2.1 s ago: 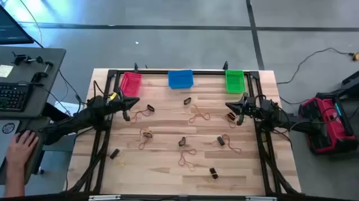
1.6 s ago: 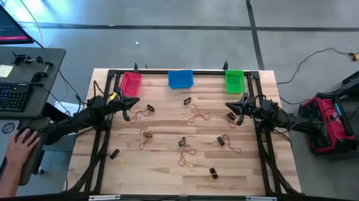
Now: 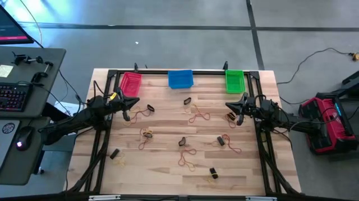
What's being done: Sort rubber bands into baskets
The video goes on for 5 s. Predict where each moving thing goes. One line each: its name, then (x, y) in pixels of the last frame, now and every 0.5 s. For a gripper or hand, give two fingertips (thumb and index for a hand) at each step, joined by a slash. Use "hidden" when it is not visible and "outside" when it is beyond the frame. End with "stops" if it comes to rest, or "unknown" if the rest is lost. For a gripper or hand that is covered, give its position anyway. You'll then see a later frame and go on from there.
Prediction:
robot's right gripper: (226, 104)/(226, 104) (226, 104)/(226, 104) (226, 103)/(226, 103) (230, 99)/(230, 99) (226, 97)/(226, 97) (222, 94)/(222, 94) (215, 92)/(216, 89) (208, 97)/(209, 93) (200, 99)/(200, 98) (184, 99)/(184, 99) (170, 109)/(170, 109)

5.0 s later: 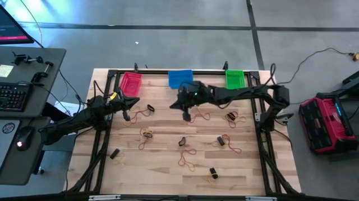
robot's right gripper: (170, 109)/(170, 109) (162, 119)/(162, 119) (151, 123)/(151, 123) (150, 136)/(150, 135) (152, 136)/(152, 133) (149, 132)/(148, 129) (145, 136)/(145, 133) (155, 142)/(155, 139) (178, 152)/(177, 149) (179, 164)/(178, 161) (180, 163)/(178, 160)

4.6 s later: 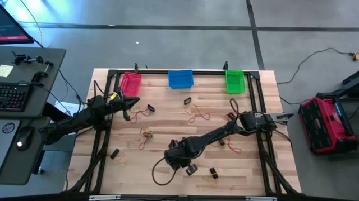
robot's right gripper: (181, 164)/(179, 161) (180, 163)/(178, 160) (180, 161)/(179, 161) (177, 157)/(177, 157) (175, 141)/(175, 141) (185, 113)/(185, 113) (210, 76)/(210, 76) (234, 54)/(234, 54) (242, 57)/(242, 57) (241, 66)/(241, 66) (240, 70)/(240, 70)

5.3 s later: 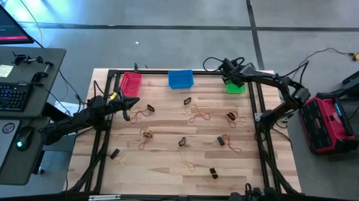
robot's right gripper: (239, 72)/(239, 72) (237, 73)/(240, 72) (233, 74)/(234, 74) (211, 74)/(211, 74) (190, 80)/(190, 80) (187, 83)/(187, 83) (190, 78)/(190, 78) (184, 86)/(184, 86) (175, 105)/(175, 105) (176, 127)/(176, 127) (182, 138)/(182, 135)

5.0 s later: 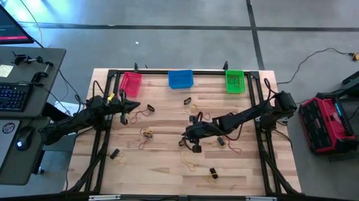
robot's right gripper: (182, 138)/(182, 135) (180, 139)/(179, 133) (182, 143)/(180, 138) (184, 144)/(182, 137) (184, 146)/(181, 138) (184, 146)/(181, 139) (184, 144)/(183, 140) (181, 139)/(181, 139) (177, 131)/(177, 131) (177, 100)/(177, 100) (182, 79)/(182, 79)

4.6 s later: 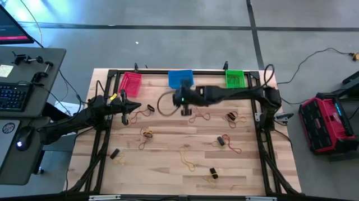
hand on the right: outside outside (199, 199)/(200, 194) (198, 194)/(201, 189) (197, 191)/(201, 186) outside outside outside outside outside outside
robot's left gripper: (141, 104)/(141, 104) (141, 104)/(141, 104) (141, 104)/(141, 104) (141, 104)/(141, 104) (141, 104)/(141, 104) (142, 106)/(142, 106) (141, 108)/(141, 108) (147, 118)/(147, 118) (159, 136)/(159, 136) (170, 145)/(170, 146) (179, 153)/(177, 156)
robot's right gripper: (179, 95)/(179, 95) (181, 81)/(181, 81) (183, 78)/(183, 78) (182, 80)/(182, 80) (183, 80)/(184, 76) (182, 83)/(182, 83) (185, 93)/(185, 93) (194, 102)/(194, 102) stops

